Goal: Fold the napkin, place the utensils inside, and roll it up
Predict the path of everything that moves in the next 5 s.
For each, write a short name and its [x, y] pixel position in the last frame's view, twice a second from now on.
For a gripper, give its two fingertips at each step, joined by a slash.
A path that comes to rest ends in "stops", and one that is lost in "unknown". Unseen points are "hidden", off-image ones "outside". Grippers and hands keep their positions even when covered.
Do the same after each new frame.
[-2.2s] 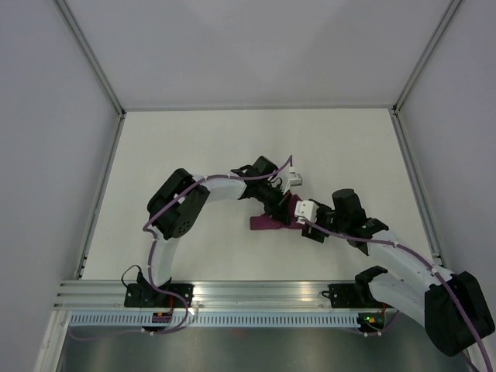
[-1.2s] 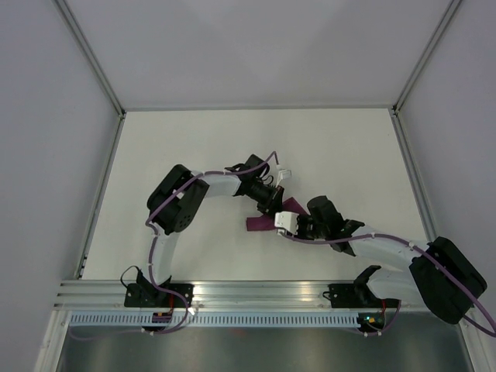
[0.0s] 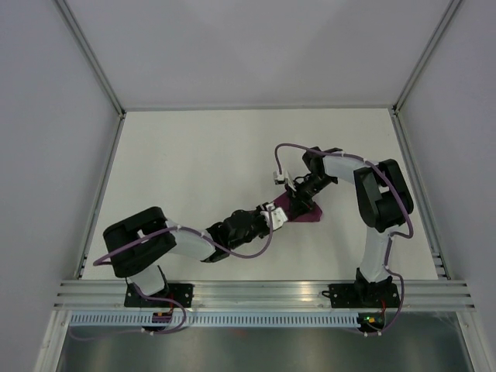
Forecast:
purple napkin: [286, 212] [289, 217] [291, 223] [292, 225] [294, 225] [293, 223] [291, 221] [288, 225] [286, 226] [283, 225] [279, 222]
robot's left gripper: [277, 208]/[282, 217] [284, 212]/[288, 227] [290, 223]/[292, 240] [288, 223]/[290, 238] [291, 229]/[291, 234] [292, 226]/[293, 230] [293, 226]/[293, 229] [290, 232]/[290, 234] [289, 234]/[289, 236] [285, 231]/[286, 233] [268, 208]/[272, 211]
robot's right gripper: [290, 219]/[290, 217] [293, 230]/[293, 228] [294, 232]/[294, 231] [294, 232]/[294, 231] [295, 232]/[295, 231] [304, 203]/[307, 193] [318, 210]/[324, 194] [301, 238]/[303, 218] [297, 237]/[298, 222] [295, 232]/[295, 228] [294, 225]/[294, 221]

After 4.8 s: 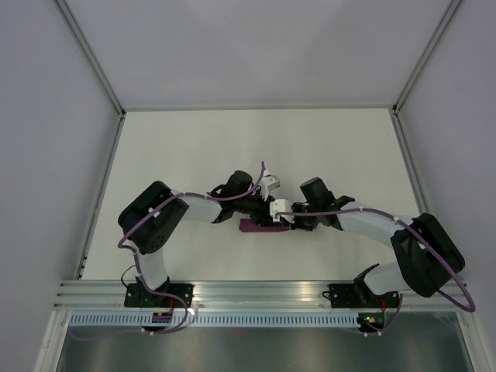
robot's left gripper: [278, 220]/[280, 223] [254, 197]/[259, 201] [263, 202]/[270, 209] [282, 218]/[285, 232] [286, 214]/[288, 227] [288, 218]/[288, 221] [289, 217]/[289, 221] [287, 218]/[288, 221] [287, 218]/[288, 221] [287, 222]/[288, 224] [285, 225]/[286, 227]
robot's right gripper: [291, 226]/[291, 223] [295, 224]/[295, 220] [294, 222]/[294, 220] [294, 222]/[294, 220] [294, 224]/[294, 222] [295, 224]/[295, 221] [300, 207]/[302, 196] [319, 198]/[325, 184] [309, 225]/[313, 207] [299, 231]/[300, 213] [294, 228]/[294, 220]

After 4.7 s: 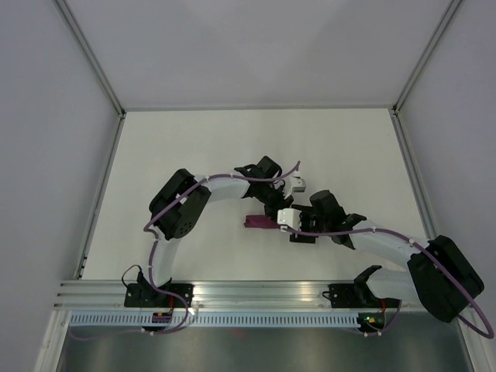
purple napkin: [281, 222] [278, 221] [277, 218] [279, 216] [280, 215] [280, 215] [280, 215] [280, 215] [282, 213] [284, 212] hidden
robot's left gripper: [287, 224]/[287, 226] [284, 223]/[284, 226] [269, 208]/[272, 210] [244, 193]/[248, 196] [259, 202]/[266, 210] [273, 214]/[279, 226] [281, 214]/[284, 229] [283, 209]/[285, 221] [287, 213]/[287, 213] [287, 212]/[287, 212] [294, 203]/[294, 203]
robot's right gripper: [296, 234]/[296, 217] [293, 225]/[293, 220] [291, 220]/[291, 216] [293, 219]/[293, 215] [293, 219]/[293, 215] [293, 218]/[293, 215] [293, 218]/[293, 215] [294, 218]/[293, 215] [298, 221]/[295, 212] [306, 208]/[306, 195] [325, 178]/[334, 164]

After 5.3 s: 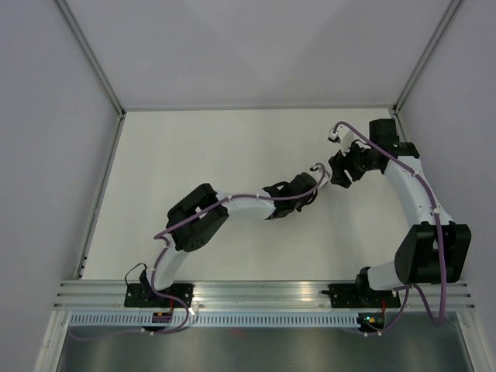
robot's left gripper: [299, 197]/[299, 197] [299, 192]/[299, 192] [299, 192]/[299, 192] [298, 192]/[299, 192] [298, 193]/[302, 193] [296, 194]/[303, 194] [292, 194]/[303, 194] [288, 193]/[303, 194] [287, 193]/[302, 194] [286, 193]/[301, 195] [280, 194]/[303, 198]
robot's right gripper: [331, 181]/[342, 168] [333, 180]/[346, 170] [332, 182]/[345, 176] [318, 187]/[324, 185] [314, 176]/[319, 175] [309, 173]/[314, 171] [304, 172]/[309, 171] stops

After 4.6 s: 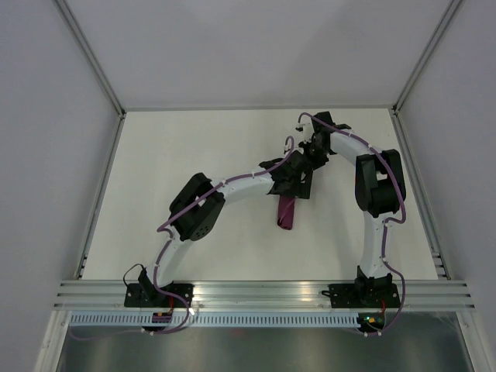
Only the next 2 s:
robot's left gripper: [282, 193]/[305, 196] [278, 194]/[302, 198] [275, 174]/[300, 178] [230, 159]/[256, 161] [212, 175]/[238, 180]
robot's right gripper: [305, 172]/[308, 171] [305, 172]/[308, 171] [309, 169]/[319, 167] [344, 129]/[369, 125] [348, 159]/[374, 156]

